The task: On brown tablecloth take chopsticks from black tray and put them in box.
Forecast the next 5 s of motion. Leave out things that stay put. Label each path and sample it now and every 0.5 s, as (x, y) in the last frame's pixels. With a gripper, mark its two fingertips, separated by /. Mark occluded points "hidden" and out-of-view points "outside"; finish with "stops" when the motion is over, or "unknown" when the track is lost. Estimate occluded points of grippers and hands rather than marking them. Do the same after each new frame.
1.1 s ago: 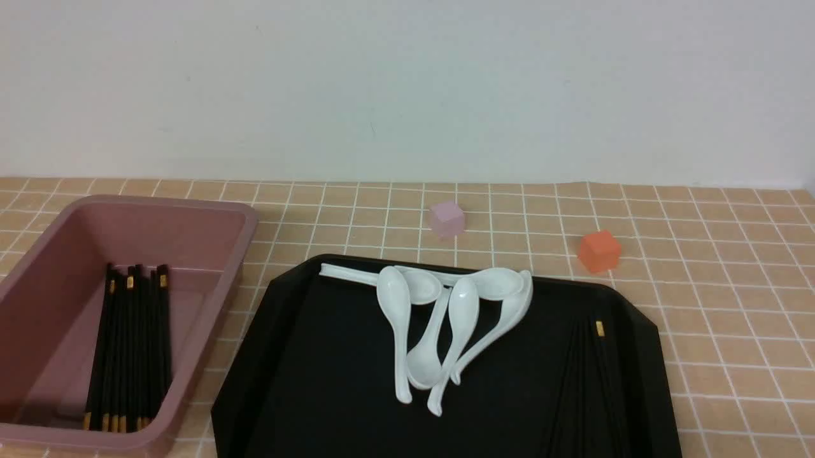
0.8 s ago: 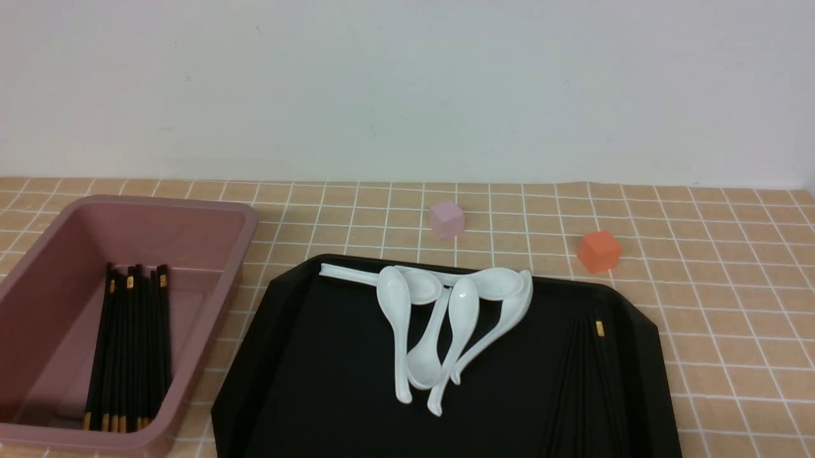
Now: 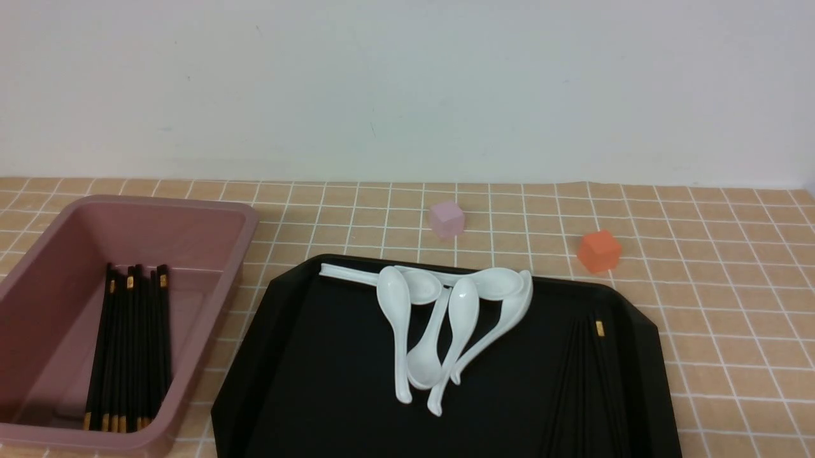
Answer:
black chopstick with gold band: (559, 405) (559, 405) (559, 405) (559, 405) (559, 405) hidden hidden hidden hidden hidden (239, 221)
black chopstick with gold band: (565, 405) (565, 405) (565, 405) (565, 405) (565, 405) hidden hidden hidden hidden hidden (249, 224)
robot's right gripper: outside outside outside outside outside (528, 456)/outside outside outside outside (551, 397)/(569, 401) (172, 330)/(194, 327)

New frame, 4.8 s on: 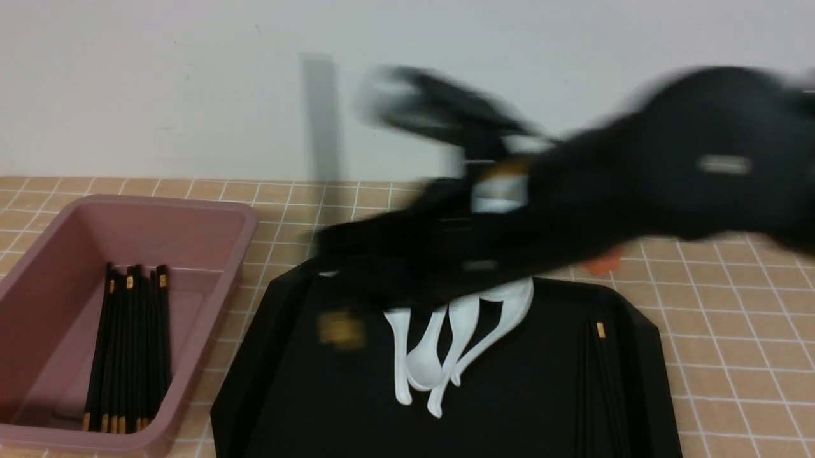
black chopstick with gold band: (325, 201) (69, 262) (94, 343) stops
black chopstick with gold band: (335, 204) (79, 266) (113, 343) stops
robot's right gripper: (311, 294)/(331, 294) (83, 344)/(102, 340) (80, 355)/(126, 342) (266, 139)/(266, 139) (736, 245)/(736, 244) (706, 420)/(707, 418) (696, 441)/(697, 438) (802, 446)/(806, 443) outside stops

